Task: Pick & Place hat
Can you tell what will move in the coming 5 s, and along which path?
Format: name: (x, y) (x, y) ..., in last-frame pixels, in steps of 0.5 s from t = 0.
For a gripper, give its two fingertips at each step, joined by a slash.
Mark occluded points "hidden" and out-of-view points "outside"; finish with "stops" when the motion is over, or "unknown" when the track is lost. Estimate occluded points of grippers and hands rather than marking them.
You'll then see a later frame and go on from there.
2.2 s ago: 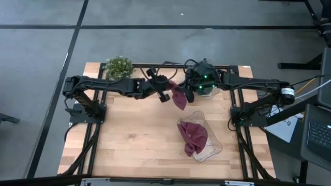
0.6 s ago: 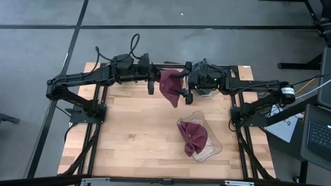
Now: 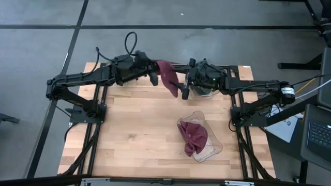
maroon cap: (168, 77) (167, 73) (169, 71) (172, 73) (173, 75) (174, 78) (174, 80) (173, 83) (171, 85) (171, 86) (167, 85)
robot's left gripper: (164, 62)/(164, 62) (156, 55)/(156, 55) (164, 59)/(165, 59) (165, 62)/(165, 62) (163, 75)/(163, 75) (165, 76)/(167, 79) (168, 70)/(173, 80) (173, 76)/(177, 86) (170, 76)/(173, 84) (168, 76)/(169, 79) (164, 69)/(164, 69)
robot's right gripper: (169, 81)/(172, 70) (169, 78)/(173, 68) (169, 78)/(173, 69) (173, 74)/(174, 72) (182, 64)/(182, 63) (182, 68)/(182, 68) (180, 71)/(180, 71) (175, 74)/(176, 74) (175, 78)/(175, 77) (174, 80)/(174, 80) (171, 90)/(171, 88)

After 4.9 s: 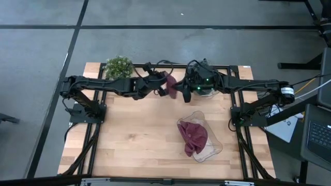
maroon cap: (169, 85) (162, 88) (164, 91) (167, 94) (169, 96) (175, 97) (182, 99) (192, 102) (206, 110) (203, 120) (202, 126)
robot's left gripper: (165, 72)/(165, 72) (160, 74)/(160, 74) (159, 77)/(159, 77) (163, 83)/(163, 83) (167, 84)/(167, 84) (167, 83)/(167, 83) (166, 83)/(166, 85) (162, 80)/(161, 84) (162, 83)/(162, 87) (162, 82)/(162, 86) (162, 80)/(162, 84)
robot's right gripper: (171, 87)/(172, 86) (171, 95)/(170, 87) (170, 93)/(168, 84) (169, 91)/(168, 81) (166, 94)/(166, 82) (166, 91)/(166, 88) (170, 91)/(170, 91) (189, 97)/(189, 97) (206, 104)/(206, 104) (205, 116)/(205, 116) (207, 124)/(206, 123)

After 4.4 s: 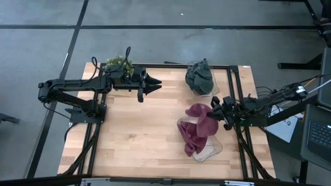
maroon cap: (203, 119) (203, 125) (202, 130) (200, 132) (198, 131) (196, 131) (196, 130) (197, 129) (196, 135) stops
robot's right gripper: (205, 115)/(204, 114) (207, 122)/(206, 122) (204, 126)/(204, 126) (201, 129)/(201, 128) (196, 132)/(196, 131) (199, 128)/(198, 128) (198, 128)/(198, 126) (203, 129)/(200, 122) (199, 141)/(197, 134) (203, 139)/(203, 138) (204, 143)/(200, 131)

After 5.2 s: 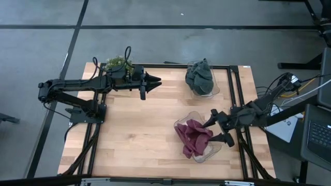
robot's left gripper: (161, 80)/(162, 83) (155, 81)/(155, 85) (146, 82)/(146, 86) (144, 82)/(143, 86) (143, 82)/(143, 85) (143, 82)/(143, 86) (138, 92)/(138, 96) (131, 93)/(131, 97) (132, 97)/(132, 101) stops
robot's right gripper: (207, 141)/(202, 129) (213, 137)/(206, 124) (217, 134)/(210, 119) (218, 123)/(213, 108) (211, 116)/(209, 102) (207, 116)/(205, 103) stops

